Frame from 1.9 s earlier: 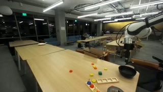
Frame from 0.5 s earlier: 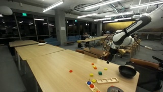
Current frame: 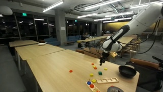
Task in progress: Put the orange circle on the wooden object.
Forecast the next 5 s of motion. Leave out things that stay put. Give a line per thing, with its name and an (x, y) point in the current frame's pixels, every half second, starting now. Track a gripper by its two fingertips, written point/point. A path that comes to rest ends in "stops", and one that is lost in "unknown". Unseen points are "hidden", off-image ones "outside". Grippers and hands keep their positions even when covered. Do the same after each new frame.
gripper: (103, 63)/(101, 66) (99, 64)/(96, 67) (98, 64)/(95, 67) (99, 64)/(96, 66) (99, 66)/(97, 68) (98, 67)/(95, 69) (98, 68)/(95, 70) (98, 67)/(94, 70) (97, 67)/(94, 69) (97, 68)/(94, 69) (96, 68)/(94, 69)

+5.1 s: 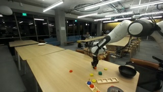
orange ring: (95, 68) (96, 66) (100, 69) (103, 76) (103, 84) (102, 89) hidden hidden hidden hidden hidden
gripper: (96, 67)/(94, 69) (97, 65)/(95, 66) (100, 68)/(99, 70) (102, 75)/(102, 77) (101, 82)/(101, 86) (101, 86)/(101, 90) (101, 89)/outside (100, 91)/outside (99, 91)/outside (98, 91)/outside (98, 90)/outside

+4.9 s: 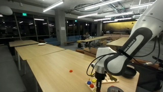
gripper: (98, 90)/outside (98, 90)/outside (98, 89)/outside (97, 89)/outside (97, 89)/outside (98, 89)/outside (98, 89)/outside (99, 91)/outside (99, 91)/outside (100, 85)/outside (102, 66)/(102, 71)

